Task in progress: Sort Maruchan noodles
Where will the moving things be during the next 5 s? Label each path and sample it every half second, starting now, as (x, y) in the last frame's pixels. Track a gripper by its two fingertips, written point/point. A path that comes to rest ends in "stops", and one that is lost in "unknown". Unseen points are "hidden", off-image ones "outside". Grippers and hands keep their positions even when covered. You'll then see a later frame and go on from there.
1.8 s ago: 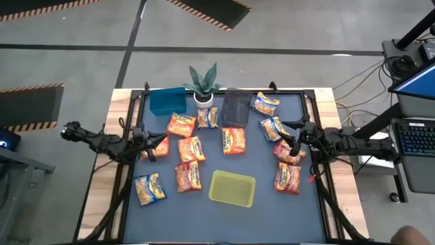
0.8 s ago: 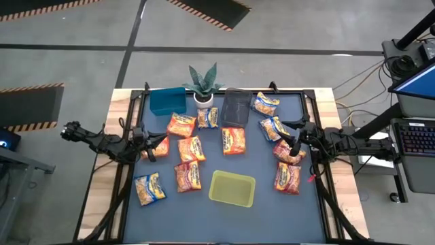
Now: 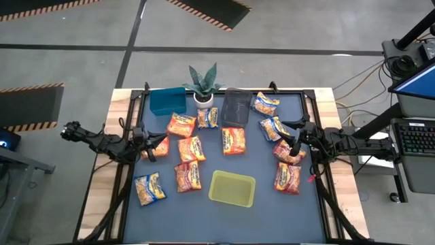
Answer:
robot's right gripper: (275, 134)/(279, 125) (275, 134)/(279, 125) (275, 134)/(279, 125) (275, 134)/(279, 125) (275, 134)/(279, 125) (275, 134)/(279, 125) (275, 134)/(279, 125) (275, 134)/(279, 125) (279, 121)/(282, 116) (269, 125)/(272, 118) (264, 124)/(266, 116)

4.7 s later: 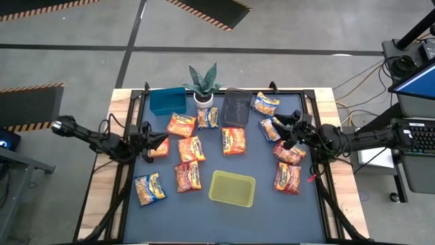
robot's left gripper: (169, 135)/(169, 135) (174, 136)/(174, 136) (185, 145)/(185, 145) (189, 149)/(189, 149) (189, 149)/(189, 149) (189, 149)/(189, 149) (191, 150)/(191, 150) (195, 152)/(195, 152) (202, 155)/(202, 155) (208, 158)/(208, 158) (211, 159)/(211, 159)
robot's right gripper: (268, 124)/(270, 116) (257, 125)/(260, 117) (238, 128)/(243, 119) (239, 136)/(244, 127) (247, 136)/(254, 129) (243, 136)/(250, 130) (248, 142)/(256, 138) (246, 141)/(254, 138) (246, 145)/(253, 141) (242, 146)/(249, 142) (238, 145)/(246, 141)

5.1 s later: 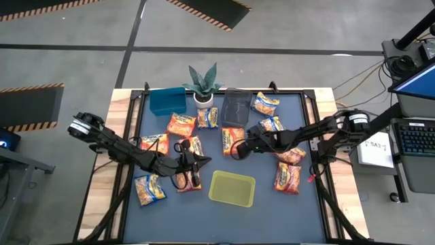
orange Maruchan noodle packet: (233, 141) (233, 141) (232, 141) (231, 141) (228, 142) (224, 145) (223, 146) stops
robot's left gripper: (211, 158)/(211, 158) (211, 157)/(211, 157) (212, 155)/(212, 155) (212, 151)/(212, 151) (212, 152)/(212, 152) (212, 152)/(212, 152) (211, 152)/(211, 152) (219, 152)/(219, 152) (218, 151)/(218, 151) (216, 150)/(216, 150) (213, 151)/(213, 151)
robot's right gripper: (238, 146)/(245, 142) (238, 146)/(246, 142) (238, 144)/(245, 140) (236, 144)/(242, 140) (231, 144)/(235, 142) (233, 143)/(233, 143) (234, 145)/(234, 145) (245, 141)/(245, 141) (240, 144)/(244, 142) (230, 148)/(236, 145) (222, 150)/(229, 145)

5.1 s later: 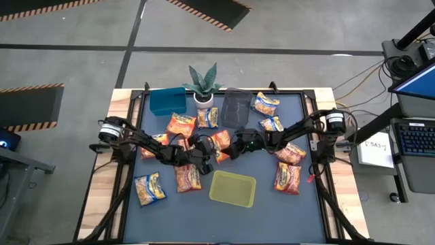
orange Maruchan noodle packet: (220, 146) (220, 145) (218, 144) (220, 139) (234, 121) (243, 99) (236, 95) (235, 96) (235, 99) stops
robot's left gripper: (213, 151)/(213, 151) (214, 151)/(214, 151) (212, 150)/(212, 150) (198, 144)/(198, 144) (188, 132)/(188, 132) (192, 130)/(192, 130) (193, 133)/(193, 133) stops
robot's right gripper: (221, 150)/(227, 145) (222, 148)/(225, 146) (221, 147)/(223, 145) (222, 143)/(224, 141) (238, 126)/(240, 124) (249, 102)/(251, 98) (242, 97)/(243, 93) (240, 98)/(241, 93) (237, 99)/(238, 94) (237, 99)/(238, 94) (239, 97)/(241, 89)

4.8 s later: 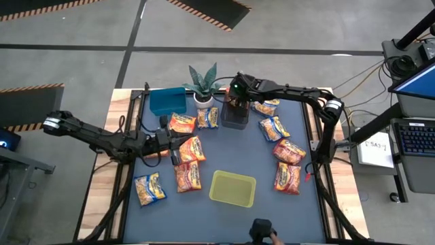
orange Maruchan noodle packet: (155, 146) (155, 146) (155, 146) (155, 146) (155, 146) (155, 146) (154, 146) (153, 146) (162, 150) (177, 157) (189, 163)
robot's left gripper: (193, 134)/(193, 134) (194, 134)/(194, 134) (195, 138)/(195, 138) (189, 137)/(189, 137) (166, 150)/(166, 151) (161, 148)/(169, 152) (161, 143)/(169, 148) (162, 145)/(165, 147) (165, 149)/(165, 149) (183, 156)/(183, 156) (188, 157)/(188, 157)
robot's right gripper: (237, 99)/(239, 93) (241, 95)/(244, 86) (232, 137)/(233, 128) (244, 146)/(245, 137) (249, 141)/(250, 132) stops

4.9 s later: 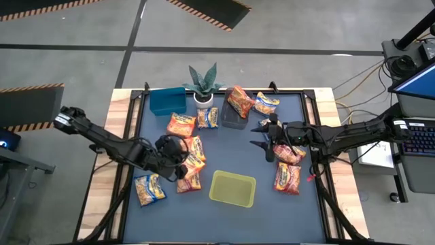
orange Maruchan noodle packet: (190, 163) (189, 163) (188, 163) (187, 163) (187, 162) (186, 161) (186, 159) (190, 157) (216, 127) (243, 96) (241, 97)
robot's left gripper: (189, 153)/(189, 153) (177, 169)/(177, 169) (176, 165)/(176, 165) (173, 164)/(173, 164) (175, 164)/(175, 164) (176, 163)/(176, 163) (176, 164)/(176, 164) (178, 161)/(178, 161) (184, 160)/(184, 160) stops
robot's right gripper: (249, 141)/(250, 131) (242, 142)/(245, 136) (219, 155)/(222, 151) (208, 161)/(212, 156) (192, 164)/(198, 157) (186, 164)/(191, 158) (187, 162)/(188, 159) (194, 158)/(195, 155) (230, 126)/(231, 122) (243, 101)/(246, 98) (237, 105)/(239, 102)

